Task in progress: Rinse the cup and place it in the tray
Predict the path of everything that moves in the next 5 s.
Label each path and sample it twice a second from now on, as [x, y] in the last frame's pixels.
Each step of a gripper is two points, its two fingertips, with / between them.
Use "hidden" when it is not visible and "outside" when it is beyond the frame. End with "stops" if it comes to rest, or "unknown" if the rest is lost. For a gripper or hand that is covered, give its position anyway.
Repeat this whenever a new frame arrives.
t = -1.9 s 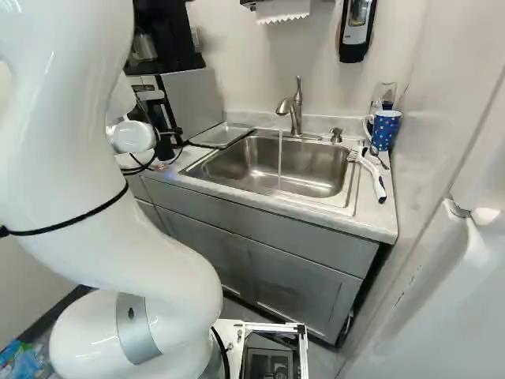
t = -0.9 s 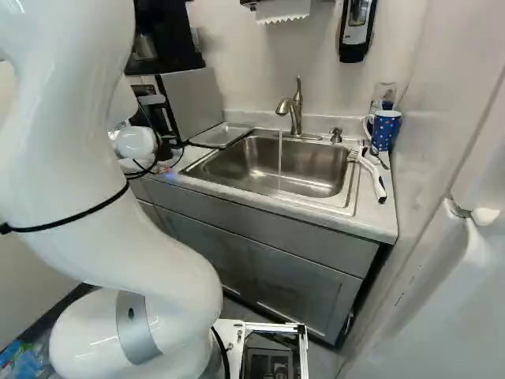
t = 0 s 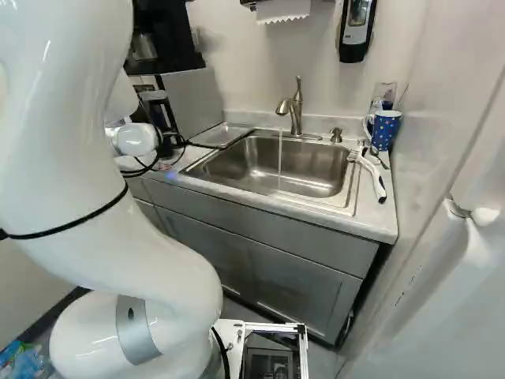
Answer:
black cup: [163, 139] [170, 130] [175, 123] [182, 120] [194, 118] [206, 117] [219, 116] [231, 118] [244, 122] [256, 132] [265, 143]
black robot gripper: [155, 137]/[174, 139] [160, 126]/[180, 129] [166, 120]/[185, 122] [173, 116]/[193, 118] [185, 115]/[205, 117] [197, 114]/[217, 116] [209, 113]/[230, 115] [221, 115]/[242, 116] [234, 118]/[255, 120] [245, 129]/[267, 130] [255, 140]/[276, 141]

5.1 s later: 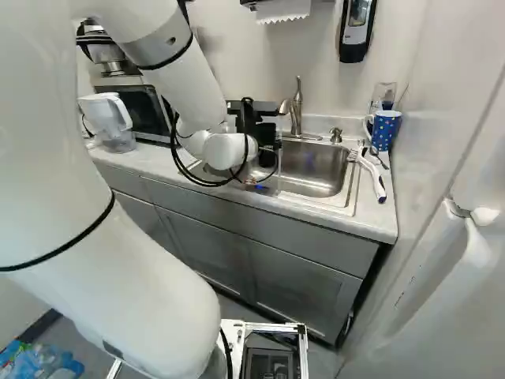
black cup: [267, 145] [270, 151] [276, 151] stops
black robot gripper: [256, 142]/[278, 144] [260, 148]/[281, 149] [266, 148]/[287, 149] stops

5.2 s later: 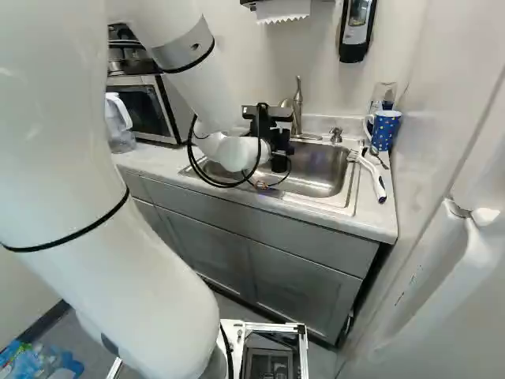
black cup: [279, 151] [279, 151] [279, 151] [279, 151] [279, 151] [271, 149] [262, 143] [256, 136] [250, 129] [246, 123] [245, 117]
black robot gripper: [269, 148]/[290, 149] [269, 148]/[290, 149] [269, 148]/[290, 149] [269, 148]/[290, 149] [269, 147]/[290, 149] [260, 145]/[282, 147] [252, 140]/[273, 142] [246, 133]/[266, 134] [239, 125]/[260, 127] [236, 119]/[257, 121] [235, 113]/[256, 115]

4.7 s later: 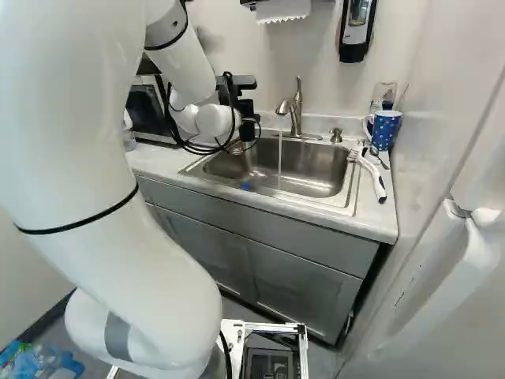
black cup: [245, 121] [245, 115] [244, 109] [243, 103] [244, 103] [244, 102] [244, 101] stops
black robot gripper: [235, 117]/[256, 118] [234, 111]/[256, 112] [234, 105]/[255, 106] [233, 99]/[254, 100] [234, 97]/[254, 103] [235, 95]/[253, 105] [238, 92]/[251, 108] [240, 90]/[249, 109] [243, 89]/[247, 110] [246, 88]/[243, 109] [248, 88]/[241, 109]

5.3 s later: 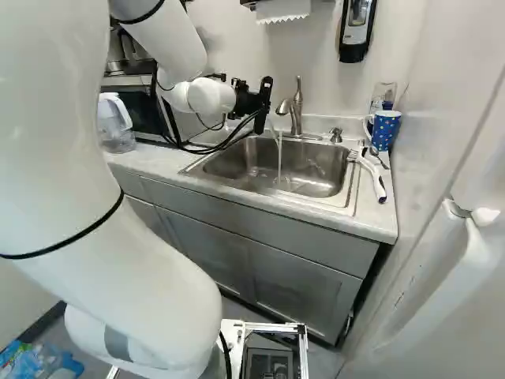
black robot gripper: [249, 88]/[240, 108] [249, 88]/[240, 108] [249, 88]/[240, 108] [248, 88]/[240, 108] [246, 89]/[243, 109] [243, 89]/[246, 110] [241, 90]/[248, 109] [238, 92]/[251, 108] [235, 94]/[253, 106] [234, 97]/[254, 103] [233, 98]/[254, 101]

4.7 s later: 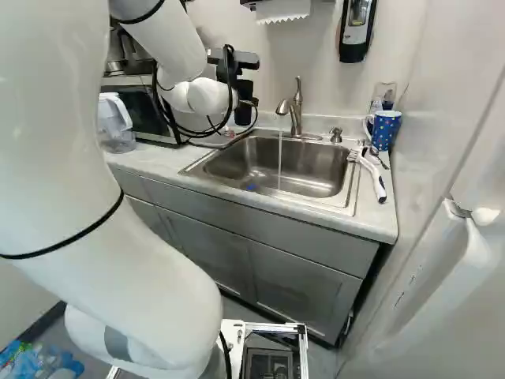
black cup: [244, 103] [243, 103] [237, 102] [228, 101] [222, 102] [222, 106] [223, 112] [223, 116] [223, 121] stops
black robot gripper: [234, 98]/[254, 102] [233, 99]/[254, 100] [227, 98]/[248, 99] [218, 97]/[238, 99] [212, 98]/[232, 99] [211, 102]/[232, 104] [212, 108]/[234, 110] [210, 111]/[236, 112] [209, 113]/[239, 115] [208, 111]/[240, 113] [207, 103]/[239, 104]

